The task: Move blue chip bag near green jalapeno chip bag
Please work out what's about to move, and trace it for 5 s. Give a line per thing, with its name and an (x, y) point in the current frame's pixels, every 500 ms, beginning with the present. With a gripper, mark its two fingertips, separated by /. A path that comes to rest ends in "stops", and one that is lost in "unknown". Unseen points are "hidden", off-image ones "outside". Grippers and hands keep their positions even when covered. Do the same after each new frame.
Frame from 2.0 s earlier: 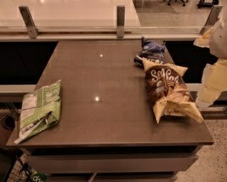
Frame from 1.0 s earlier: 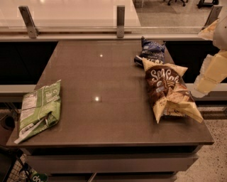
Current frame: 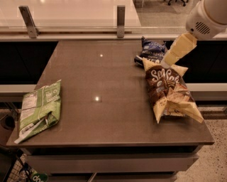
robot gripper: (164, 65)/(190, 22) (158, 61)/(183, 23) (156, 58)/(180, 22) (150, 56)/(174, 25) (144, 55)/(167, 29) (141, 56)/(163, 33) (141, 61)/(161, 41) (143, 60)/(158, 44) (144, 60)/(152, 51) (144, 59)/(148, 54) (144, 59)/(148, 55)

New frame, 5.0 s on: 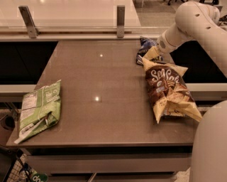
blue chip bag: (150, 52) (150, 47) (150, 42) (149, 38) (144, 37) (136, 41) (126, 47) (116, 59) (107, 72) (101, 86) (99, 91)
robot gripper: (144, 59)/(148, 55) (145, 54)/(148, 50) (145, 49)/(149, 44) (144, 45)/(147, 40) (139, 43)/(143, 39) (131, 47)/(135, 42) (122, 53)/(125, 48) (111, 66)/(115, 61) (102, 80)/(105, 74) (95, 95)/(99, 89) (93, 101)/(96, 94)

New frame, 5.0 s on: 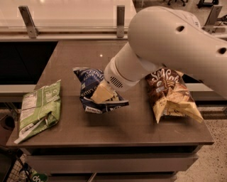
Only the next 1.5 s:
blue chip bag: (99, 91) (100, 89) (103, 92) (105, 95)
robot gripper: (93, 101)/(96, 94) (94, 98)/(100, 88) (90, 105)/(107, 77) (86, 112)/(112, 68)

